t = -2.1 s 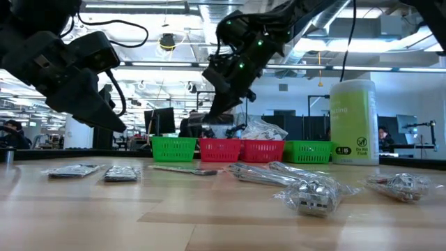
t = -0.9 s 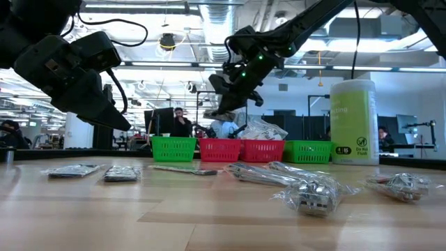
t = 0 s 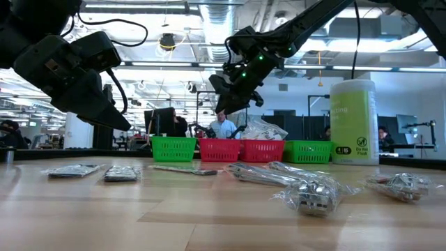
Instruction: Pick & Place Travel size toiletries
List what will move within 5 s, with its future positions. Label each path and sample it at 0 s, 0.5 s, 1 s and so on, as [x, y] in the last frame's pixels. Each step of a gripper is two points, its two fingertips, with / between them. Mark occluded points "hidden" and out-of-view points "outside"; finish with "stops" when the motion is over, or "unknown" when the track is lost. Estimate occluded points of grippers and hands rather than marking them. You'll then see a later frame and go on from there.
dark flat wrapped packet: [185, 170] [185, 170] [185, 170] [185, 170] [185, 170] [185, 170] [188, 170] [193, 170] [199, 170] [182, 170] [183, 170]
robot's left gripper: [129, 127]/[127, 126] [129, 127]/[127, 126] [133, 144]/[132, 143] [140, 156]/[139, 156] [149, 157]/[146, 159] [160, 154]/[156, 156] [164, 174]/[162, 177] [162, 177]/[162, 177] [164, 173]/[164, 173] [166, 170]/[166, 170] [168, 169]/[168, 169]
robot's right gripper: [215, 112]/[222, 114] [197, 108]/[203, 111] [192, 111]/[198, 115] [190, 106]/[197, 112] [192, 107]/[199, 113] [192, 107]/[199, 113] [198, 111]/[204, 117] [210, 166]/[217, 166] [203, 165]/[211, 168] [196, 193]/[205, 194] [203, 178]/[203, 178]

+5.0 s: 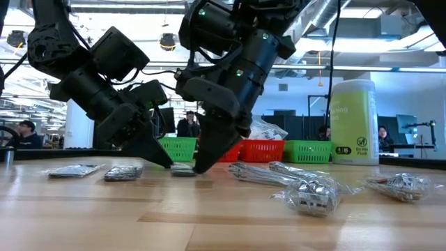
dark flat wrapped packet: [183, 170] [216, 168] [215, 168] [218, 168] [226, 168] [229, 168] [232, 168] [236, 168] [236, 168] [236, 168] [232, 168]
robot's left gripper: [168, 169]/[168, 169] [175, 142]/[175, 142] [184, 141]/[180, 142] [197, 163]/[191, 168] [197, 163]/[191, 167] [200, 161]/[193, 166] [201, 179]/[192, 181] [199, 179]/[198, 180] [199, 179]/[199, 179] [199, 179]/[199, 179] [200, 166]/[200, 166]
robot's right gripper: [203, 178]/[203, 178] [211, 152]/[211, 152] [216, 156]/[219, 156] [214, 152]/[221, 152] [215, 152]/[221, 152] [216, 153]/[222, 153] [217, 153]/[223, 153] [228, 157]/[233, 155] [239, 162]/[244, 157] [247, 186]/[252, 184] [243, 181]/[243, 181]

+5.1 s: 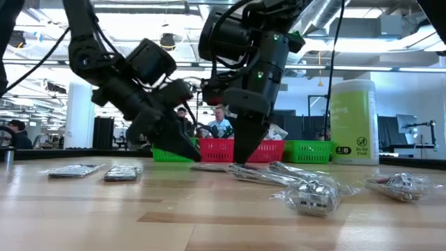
dark flat wrapped packet: [231, 168] [232, 143] [231, 115] [227, 110] [221, 114] [222, 130] hidden hidden hidden hidden hidden
robot's left gripper: [199, 159]/[199, 159] [182, 155]/[182, 155] [172, 162]/[172, 162] [180, 111]/[180, 111] [161, 60]/[161, 60] [158, 66]/[158, 66] [157, 68]/[157, 68] [139, 96]/[139, 96] [99, 112]/[88, 105] [115, 123]/[86, 122] [129, 148]/[104, 153]
robot's right gripper: [241, 177]/[241, 177] [228, 137]/[228, 137] [234, 110]/[234, 110] [227, 108]/[227, 108] [225, 108]/[225, 108] [220, 124]/[220, 124] [218, 130]/[221, 130] [204, 122]/[208, 123] [213, 129]/[215, 130] [212, 126]/[213, 127] [208, 121]/[209, 123]

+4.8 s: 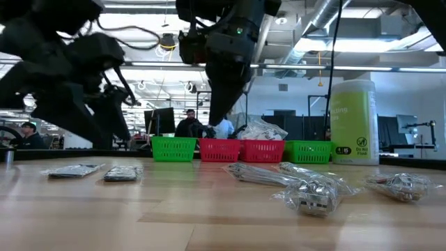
dark flat wrapped packet: [122, 174] [125, 174] [132, 175] [135, 176] [147, 174] [165, 171] [184, 169] [188, 168] stops
robot's left gripper: [127, 139]/[105, 142] [134, 159]/[110, 165] [147, 163]/[123, 168] [148, 153]/[117, 155] [152, 170]/[120, 176] [169, 161]/[171, 162] [179, 137]/[174, 141] [176, 152]/[162, 157] [176, 153]/[161, 157] [176, 173]/[160, 178] [176, 178]/[161, 182]
robot's right gripper: [212, 124]/[213, 125] [206, 120]/[207, 122] [206, 121]/[207, 123] [207, 121]/[207, 123] [207, 121]/[208, 123] [207, 121]/[208, 123] [206, 121]/[207, 123] [205, 120]/[207, 123] [196, 116]/[198, 118] [197, 116]/[199, 119] [203, 118]/[205, 121]

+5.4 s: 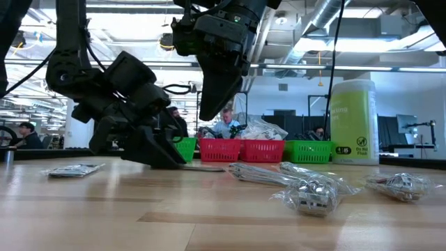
dark flat wrapped packet: [189, 168] [192, 167] [192, 167] [191, 167] [195, 163] [206, 155] [215, 136] [219, 108] [219, 114] hidden hidden
robot's left gripper: [171, 180]/[162, 182] [168, 179]/[168, 179] [170, 178]/[170, 178] [169, 176]/[169, 176] [176, 158]/[176, 158] [178, 146]/[178, 146] [158, 105]/[158, 105] [146, 109]/[146, 109] [147, 109]/[146, 108] [148, 105]/[148, 105] [148, 105]/[148, 105]
robot's right gripper: [203, 118]/[205, 121] [205, 122]/[207, 125] [210, 175]/[219, 174] [205, 175]/[211, 175] [211, 175]/[211, 175] [222, 149]/[222, 149] [229, 127]/[229, 127] [231, 103]/[231, 103] [222, 108]/[222, 108] [223, 130]/[223, 130] [220, 133]/[222, 133]

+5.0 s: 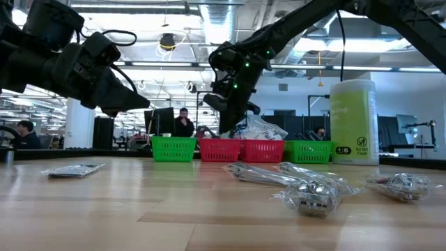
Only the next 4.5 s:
long clear toiletry packet: [314, 176] [314, 176] [314, 176] [314, 176] [314, 176] [314, 176] [319, 175] [326, 175] [332, 174] [305, 141]
robot's right gripper: [220, 133]/[222, 133] [208, 119]/[212, 120] [217, 62]/[218, 67] [280, 84]/[282, 91] [287, 137]/[291, 141] [281, 143]/[292, 150] [266, 184]/[278, 185] [301, 195]/[305, 191] [307, 196]/[308, 194] [274, 144]/[276, 144]

